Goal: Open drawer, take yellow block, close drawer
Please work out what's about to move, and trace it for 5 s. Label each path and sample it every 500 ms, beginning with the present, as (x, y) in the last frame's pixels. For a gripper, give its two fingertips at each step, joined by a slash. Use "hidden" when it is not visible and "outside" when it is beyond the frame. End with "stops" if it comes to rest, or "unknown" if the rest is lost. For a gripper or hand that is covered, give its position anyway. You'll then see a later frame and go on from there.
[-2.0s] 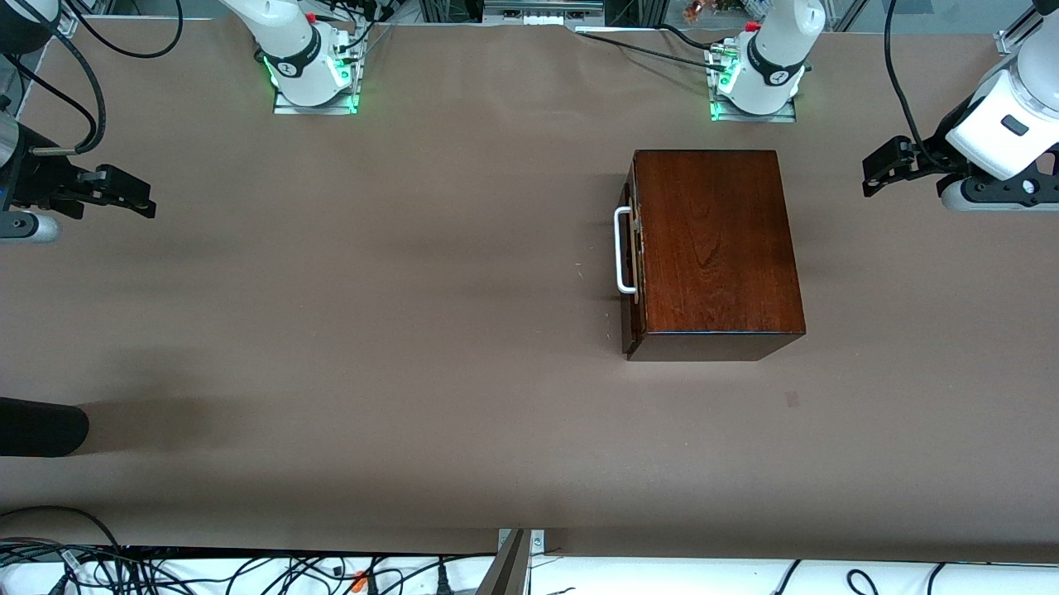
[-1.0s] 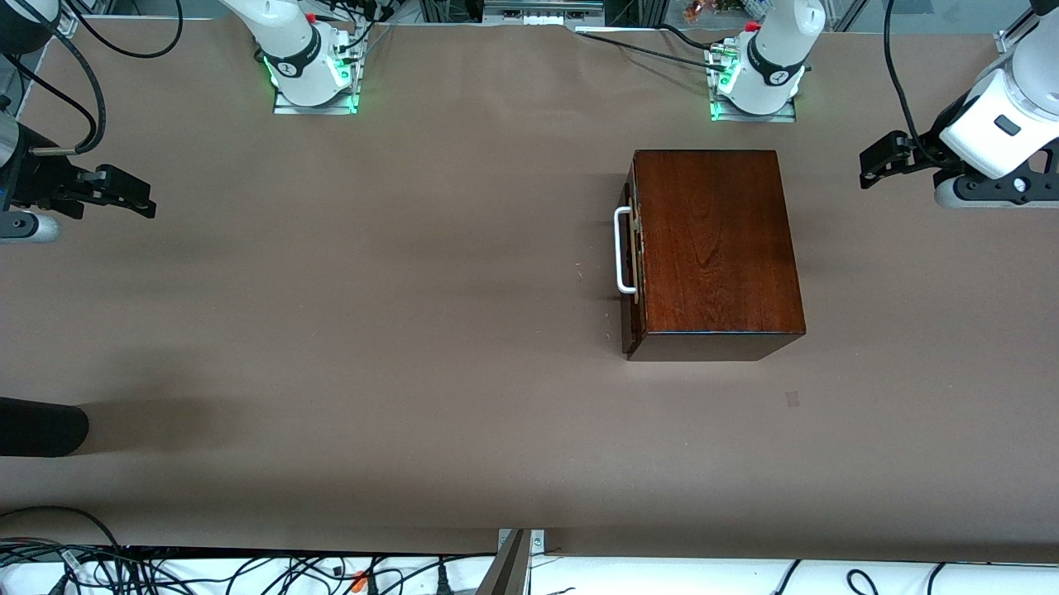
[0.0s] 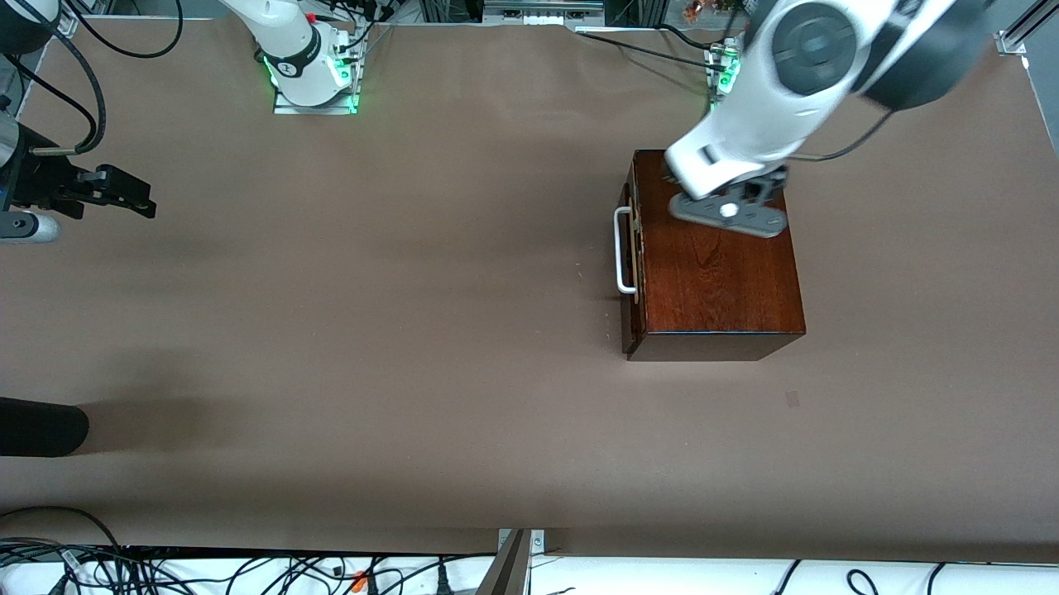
wooden drawer with white handle: (695, 251) (695, 251) (695, 251) (695, 251) (695, 251) (692, 251) (689, 251) (682, 251) (668, 251) (654, 251) (645, 251)
robot's left gripper: (680, 184)/(740, 197) (592, 222)/(645, 231) (578, 235)/(626, 242) (579, 243)/(626, 247) (578, 244)/(623, 247) (578, 248)/(622, 250) (574, 249)/(618, 251) (567, 251)/(611, 253) (549, 254)/(593, 256) (536, 254)/(580, 256) (525, 253)/(570, 256)

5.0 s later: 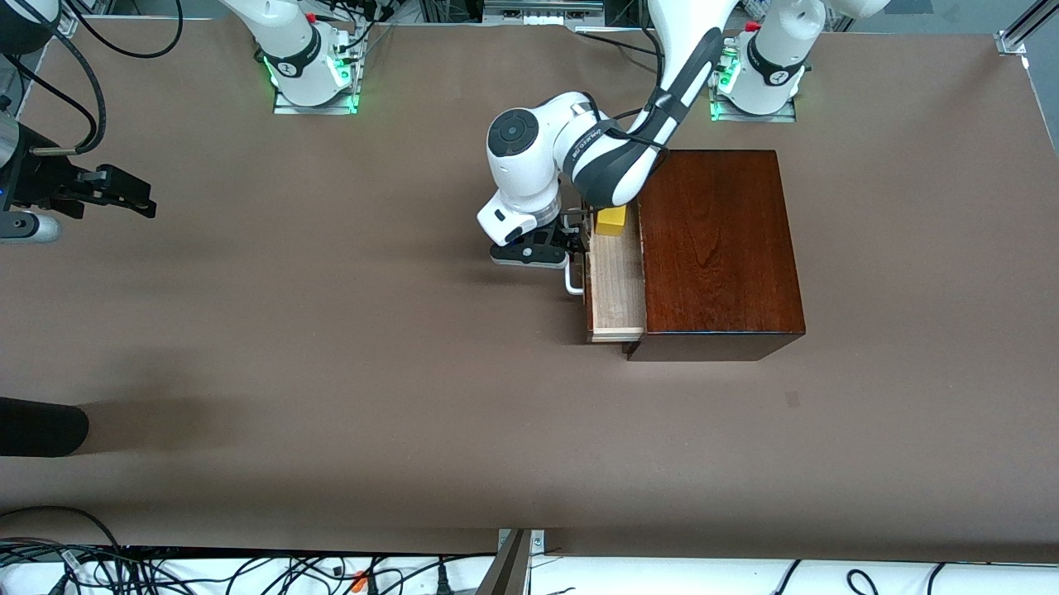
robot's left gripper: (525, 253)/(570, 257) (522, 252)/(566, 256) (517, 246)/(562, 249) (548, 222)/(599, 222) (663, 192)/(726, 197) (806, 186)/(874, 198) (890, 194)/(956, 201) (887, 193)/(951, 199) (890, 203)/(958, 207) stops
robot's right gripper: (84, 212)/(150, 211) (84, 212)/(151, 211) (85, 212)/(151, 211) (94, 210)/(161, 210) (193, 188)/(252, 207) (369, 158)/(409, 197) (519, 152)/(533, 200) (603, 176)/(599, 222) (609, 191)/(605, 234) (608, 188)/(606, 230) (603, 199)/(602, 229)

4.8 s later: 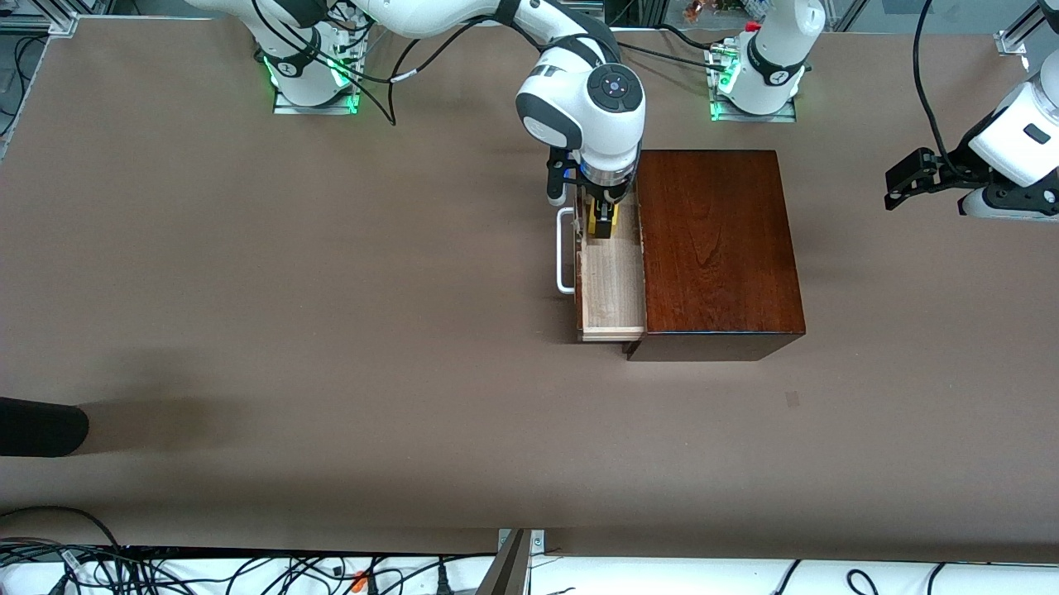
yellow block: (604, 217) (603, 211) (529, 222) (436, 237) (315, 246) (203, 283) (171, 335) (190, 369) (213, 375) stops
robot's left gripper: (890, 203)/(958, 208) (890, 203)/(958, 208) (889, 203)/(957, 208) (883, 202)/(952, 207) (879, 201)/(948, 206) (863, 194)/(930, 202) (775, 168)/(830, 200) (615, 144)/(644, 192) (539, 195)/(540, 243) (544, 227)/(538, 272) (549, 235)/(542, 279)
robot's right gripper: (605, 190)/(602, 232) (605, 202)/(603, 226) (591, 177)/(594, 204) (470, 214)/(487, 242) (296, 233)/(324, 251) (168, 277)/(199, 285) (150, 335)/(179, 337) (174, 372)/(201, 372) (200, 376)/(225, 375) (200, 375)/(227, 373) (169, 384)/(216, 380)

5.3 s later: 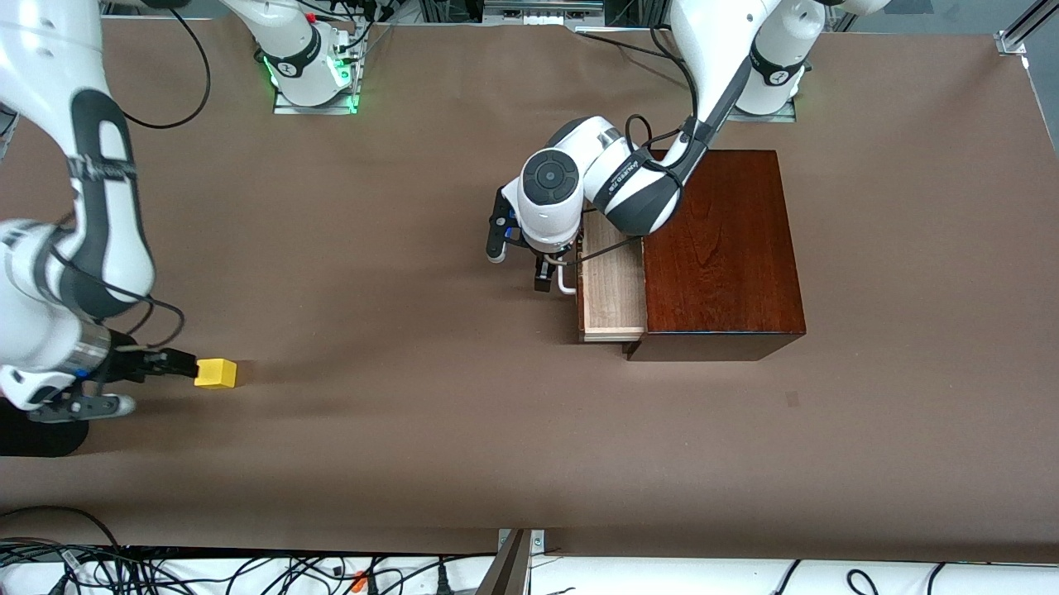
wooden drawer with white handle: (639, 251) (657, 251) (683, 251) (694, 251) stops
robot's left gripper: (552, 237)/(545, 281) (569, 235)/(563, 279) (597, 239)/(595, 285) (603, 241)/(601, 287) (606, 241)/(606, 287) (612, 242)/(612, 288) (604, 222)/(612, 271) (680, 183)/(719, 228) (819, 187)/(880, 220) (884, 194)/(954, 212) (876, 208)/(945, 219)
robot's right gripper: (142, 376)/(192, 371) (100, 327)/(155, 322) (85, 269)/(142, 268) (88, 238)/(148, 241) (87, 220)/(150, 224) (85, 211)/(149, 215) (81, 211)/(145, 216) stops

